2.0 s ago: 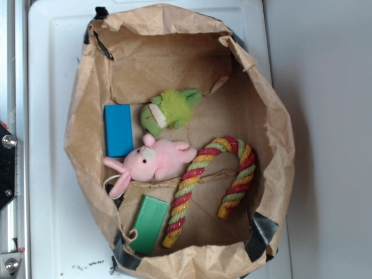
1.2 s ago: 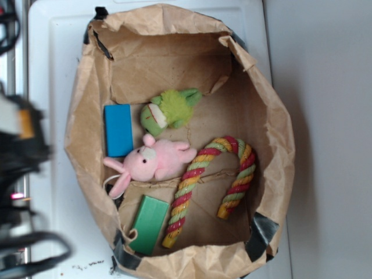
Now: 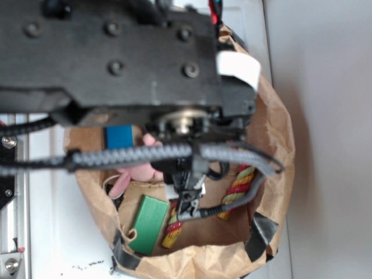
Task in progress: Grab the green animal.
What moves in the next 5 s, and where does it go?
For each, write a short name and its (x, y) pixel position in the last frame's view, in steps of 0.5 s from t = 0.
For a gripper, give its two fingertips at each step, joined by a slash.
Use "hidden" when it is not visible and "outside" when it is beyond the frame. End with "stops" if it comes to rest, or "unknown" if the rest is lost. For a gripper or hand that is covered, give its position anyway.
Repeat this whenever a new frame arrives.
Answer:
robot's right gripper: (196, 104)/(210, 173) (199, 97)/(213, 159) (153, 88)/(171, 147) (146, 85)/(171, 141) (149, 84)/(178, 138) (148, 85)/(179, 137) (148, 85)/(179, 137) (148, 86)/(179, 138) (180, 82)/(210, 131) (189, 76)/(219, 124) (187, 75)/(219, 119)

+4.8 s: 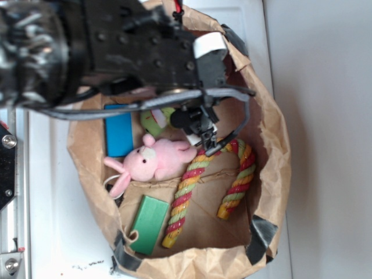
robot's right gripper: (186, 77)/(217, 122) (185, 78)/(217, 120) (172, 86)/(203, 129) (163, 93)/(193, 136) (164, 99)/(195, 141) (170, 103)/(202, 144) (176, 103)/(209, 144) (179, 102)/(211, 142) (183, 104)/(213, 144) (188, 109)/(211, 139) (187, 111)/(206, 140)

